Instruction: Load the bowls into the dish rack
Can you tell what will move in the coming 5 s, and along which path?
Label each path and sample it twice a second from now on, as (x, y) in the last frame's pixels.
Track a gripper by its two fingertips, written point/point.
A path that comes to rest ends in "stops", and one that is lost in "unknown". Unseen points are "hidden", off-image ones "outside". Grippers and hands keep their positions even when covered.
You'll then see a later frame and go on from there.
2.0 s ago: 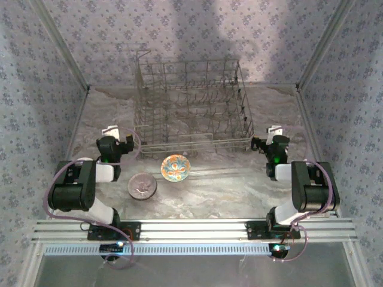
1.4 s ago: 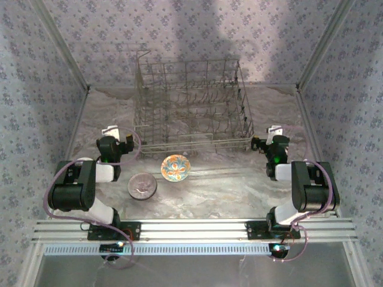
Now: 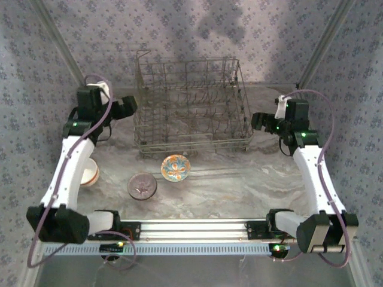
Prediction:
wire dish rack: (192, 107) (195, 106) (201, 106) (218, 105) (237, 106) (246, 107) stops
robot's left gripper: (111, 108)/(132, 101) (133, 114)/(151, 109) (147, 111)/(165, 111) (162, 110)/(181, 113) (183, 112)/(202, 116) (199, 122)/(219, 126) (192, 109)/(214, 114) (179, 92)/(200, 95) (180, 96)/(200, 99) (178, 98)/(198, 101) (172, 96)/(192, 98)
robot's right gripper: (256, 118)/(278, 121) (246, 115)/(265, 119) (246, 113)/(264, 119) (261, 116)/(278, 124) (278, 115)/(296, 126) (277, 132)/(294, 145) (264, 138)/(280, 150) (255, 132)/(269, 143) (259, 133)/(269, 139) (259, 134)/(266, 138) (264, 135)/(270, 139)

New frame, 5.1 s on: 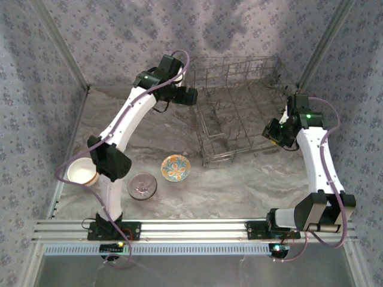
wire dish rack: (247, 110) (245, 113) (245, 113) (245, 113) (245, 114) (245, 116) (244, 118) stops
robot's left gripper: (172, 96)/(192, 99) (173, 83)/(193, 83) (181, 85)/(196, 83) (188, 85)/(197, 84) (191, 90)/(194, 89) (191, 100)/(194, 99) (191, 108)/(194, 107) (190, 114)/(205, 112) (165, 107)/(180, 106) (145, 148)/(156, 147) (155, 160)/(164, 160)
robot's right gripper: (265, 136)/(270, 139) (272, 140)/(277, 142) (271, 139)/(279, 143) (271, 139)/(279, 142) (274, 139)/(280, 142) (283, 137)/(289, 141) (288, 132)/(294, 136) (285, 125)/(297, 132) (290, 117)/(308, 125) (261, 115)/(278, 116) (208, 132)/(215, 129)

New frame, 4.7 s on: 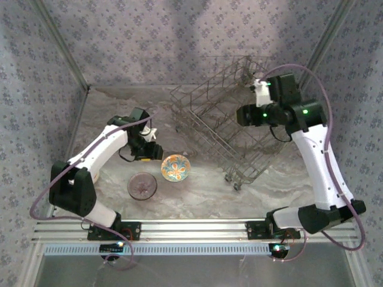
orange and blue floral bowl: (175, 168) (175, 168) (175, 168) (176, 168) (177, 167) (178, 164) (175, 155) (173, 145) (175, 140) (177, 136) (191, 117)
robot's left gripper: (150, 159)/(160, 159) (156, 159)/(165, 158) (162, 163)/(170, 163) (164, 161)/(169, 162) (165, 163)/(167, 163) (166, 159)/(166, 159) (161, 150)/(161, 150) (158, 140)/(159, 140) (159, 135)/(159, 135) (162, 133)/(162, 133) (156, 118)/(170, 120)
robot's right gripper: (240, 117)/(253, 115) (188, 145)/(194, 142) (184, 150)/(190, 147) (190, 147)/(196, 144) (191, 146)/(197, 144) (191, 145)/(197, 143) (192, 145)/(199, 142) (182, 139)/(191, 136) (185, 137)/(192, 135) (189, 133)/(190, 132) (195, 125)/(196, 125)

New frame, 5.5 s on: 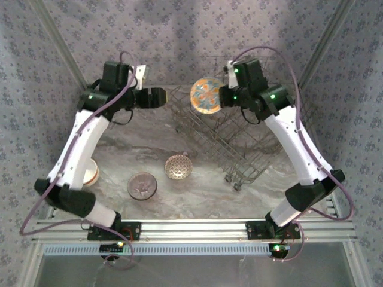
orange and blue floral bowl: (208, 95) (254, 80) (276, 85) (285, 89) (286, 91) (287, 96) (284, 99) (281, 102) (281, 103) stops
robot's left gripper: (149, 98)/(165, 97) (160, 89)/(174, 88) (163, 87)/(176, 86) (164, 84)/(177, 83) (163, 84)/(176, 83) (164, 84)/(177, 82) (165, 88)/(178, 87) stops
robot's right gripper: (222, 94)/(223, 94) (281, 82)/(282, 82) (295, 81)/(296, 81) (300, 86)/(301, 86) (300, 87)/(301, 87) (300, 91)/(301, 91) (296, 92)/(297, 92) (292, 95)/(293, 95) (291, 97)/(294, 96) (291, 99)/(295, 97) (292, 103)/(297, 101)

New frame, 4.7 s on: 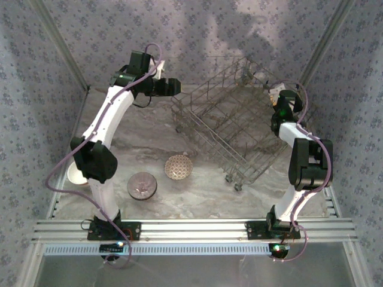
orange and blue floral bowl: (282, 105) (282, 105) (283, 105) (283, 106) (283, 106) (283, 107) (283, 108) (284, 110) (284, 113) stops
robot's right gripper: (292, 100)/(297, 98) (293, 102)/(296, 101) (294, 101)/(296, 100) (295, 102)/(298, 100) (294, 106)/(299, 104) (293, 109)/(301, 106) (293, 109)/(303, 106) (294, 110)/(308, 106) (293, 112)/(308, 107) (293, 111)/(308, 106) (287, 97)/(304, 92)

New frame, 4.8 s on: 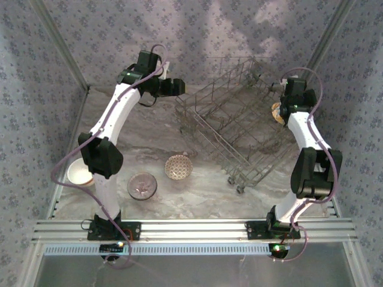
brown lattice-patterned bowl: (178, 167) (178, 167) (178, 167) (179, 167) (180, 165) (180, 164) (166, 149) (164, 111) (190, 88) (201, 80) (202, 81)
robot's left gripper: (169, 92)/(183, 90) (151, 97)/(165, 92) (156, 147)/(169, 144) (161, 164)/(174, 162) (165, 166)/(173, 165) (168, 167)/(170, 166) (160, 162)/(160, 162) (143, 98)/(143, 98) (182, 76)/(183, 76) (188, 80)/(188, 80) (188, 80)/(189, 81)
robot's right gripper: (293, 101)/(310, 96) (272, 93)/(290, 89) (253, 91)/(271, 87) (247, 95)/(263, 91) (247, 97)/(263, 93) (247, 98)/(263, 93) (248, 97)/(264, 93) (241, 77)/(257, 73) (212, 79)/(223, 73) (211, 77)/(219, 75) (214, 75)/(216, 75)

